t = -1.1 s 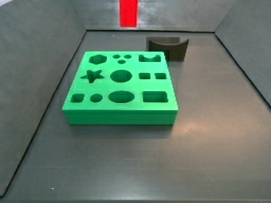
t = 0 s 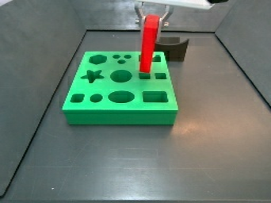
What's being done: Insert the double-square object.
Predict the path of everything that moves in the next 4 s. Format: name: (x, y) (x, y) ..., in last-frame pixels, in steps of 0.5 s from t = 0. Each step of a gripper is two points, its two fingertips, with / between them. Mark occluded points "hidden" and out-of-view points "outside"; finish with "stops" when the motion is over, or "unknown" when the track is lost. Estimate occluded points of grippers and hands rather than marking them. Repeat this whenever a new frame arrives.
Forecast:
red double-square peg: (149, 43) (148, 49) (151, 51) (151, 52) (151, 53) (155, 55) (154, 55) (156, 61) (156, 72)
gripper: (158, 39)/(141, 37) (159, 47)/(143, 43) (160, 49)/(146, 43) (156, 51)/(148, 44) (154, 53)/(150, 45) (157, 54)/(155, 46) (155, 54)/(154, 47) (160, 60)/(158, 53) (157, 72)/(156, 63)

